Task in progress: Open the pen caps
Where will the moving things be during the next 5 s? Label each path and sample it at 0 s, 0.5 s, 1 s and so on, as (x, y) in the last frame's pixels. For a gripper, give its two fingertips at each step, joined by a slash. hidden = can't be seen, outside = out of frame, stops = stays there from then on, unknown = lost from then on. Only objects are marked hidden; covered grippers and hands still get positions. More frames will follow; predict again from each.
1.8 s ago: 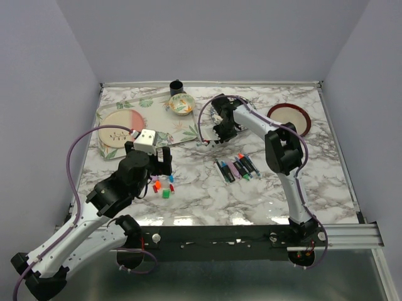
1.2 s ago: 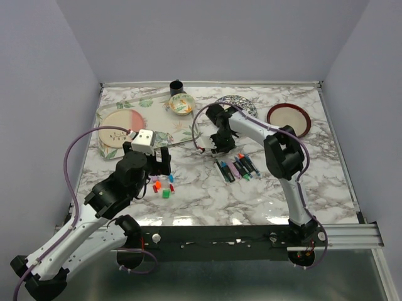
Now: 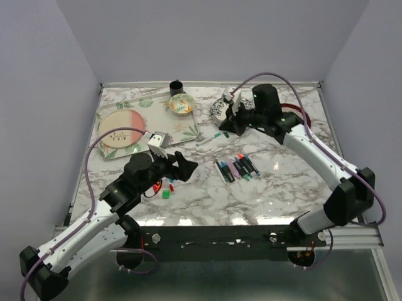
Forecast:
white pen with green tip: (220, 125) (233, 132) (243, 136) (252, 132) (261, 128) (260, 142) (261, 154) (260, 162) stops
dark green pen cap: (226, 134) hidden hidden hidden hidden hidden hidden hidden hidden (175, 187) (175, 187)
robot's left gripper: (181, 157)/(198, 163) (223, 156)/(236, 160) (240, 151)/(245, 152) (246, 169)/(246, 169) (223, 190)/(223, 190) (181, 185)/(182, 185) (175, 184)/(177, 184) (173, 182)/(178, 183) (173, 175)/(189, 177) (162, 160)/(184, 163) (152, 156)/(174, 162)
robot's right gripper: (221, 127)/(221, 127) (238, 143)/(238, 143) (239, 141)/(239, 141) (251, 135)/(251, 135) (261, 129)/(261, 129) (260, 142)/(260, 142) (263, 156)/(263, 156) (261, 164)/(263, 163) (258, 160)/(261, 158) (246, 157)/(240, 142) (221, 142)/(214, 130)

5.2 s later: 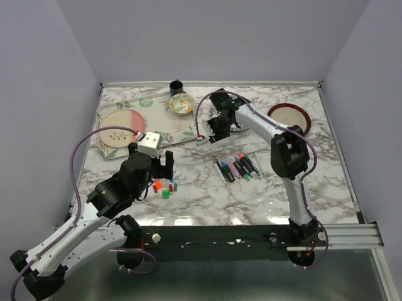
white pen with teal tip: (207, 140) (207, 140) (207, 140) (207, 140) (207, 140) (207, 141) (208, 142) (213, 151) (222, 167) (227, 161) (228, 161)
teal pen cap: hidden (217, 135) (217, 135) hidden (217, 135) (217, 135) (216, 135) (219, 142) (225, 154) (228, 145) (228, 144)
robot's left gripper: (151, 154)/(173, 160) (155, 153)/(176, 159) (177, 153)/(194, 160) (210, 137)/(216, 144) (207, 137)/(210, 141) (205, 141)/(208, 145) (205, 144)/(205, 144) (209, 143)/(209, 143) (222, 168)/(222, 168) (228, 163)/(228, 163) (227, 162)/(234, 164)
robot's right gripper: (217, 140)/(213, 131) (212, 129)/(211, 128) (235, 131)/(235, 131) (254, 128)/(254, 127) (255, 131)/(255, 130) (255, 132)/(255, 131) (255, 132)/(255, 131) (252, 138)/(252, 136) (235, 144)/(238, 143) (225, 147)/(227, 147) (224, 148)/(224, 148)

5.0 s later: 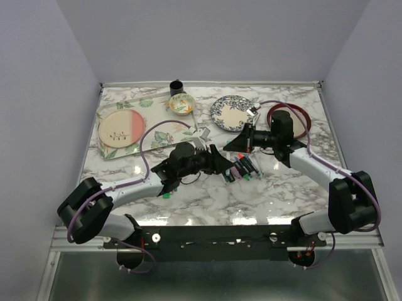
white pen with teal tip: (228, 161) (228, 160) (228, 160) (228, 160) (230, 168) (235, 195) (218, 196) (192, 191) (166, 185) (174, 186) hidden
teal pen cap: (228, 144) (228, 144) (228, 144) (228, 144) (228, 144) hidden hidden hidden (175, 179) (175, 179) hidden
robot's left gripper: (226, 162)/(234, 164) (227, 159)/(240, 162) (235, 161)/(235, 161) (235, 163)/(235, 163) (238, 162)/(238, 162) (243, 201)/(243, 201) (224, 184)/(224, 184) (176, 180)/(177, 180) (170, 183)/(171, 183) (178, 183)/(179, 183) (197, 178)/(198, 178)
robot's right gripper: (224, 148)/(224, 148) (224, 147)/(224, 147) (224, 147)/(224, 147) (223, 147)/(225, 147) (226, 145)/(226, 145) (243, 130)/(243, 130) (235, 139)/(235, 139) (195, 175)/(195, 175) (179, 179)/(182, 177) (181, 172)/(185, 168) (239, 129)/(244, 123)

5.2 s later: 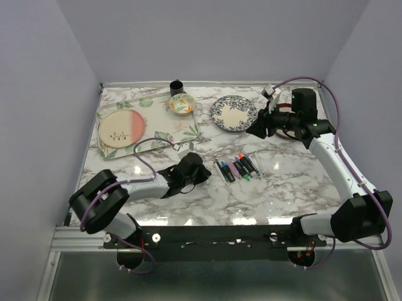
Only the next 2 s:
robot's left gripper: (209, 174)/(210, 173) (214, 172)/(220, 169) (205, 161)/(220, 157) (150, 125)/(171, 125) (138, 140)/(160, 143)
robot's right gripper: (246, 130)/(251, 125) (251, 128)/(255, 123) (264, 130)/(270, 124) (284, 126)/(301, 119) (299, 118)/(322, 118)

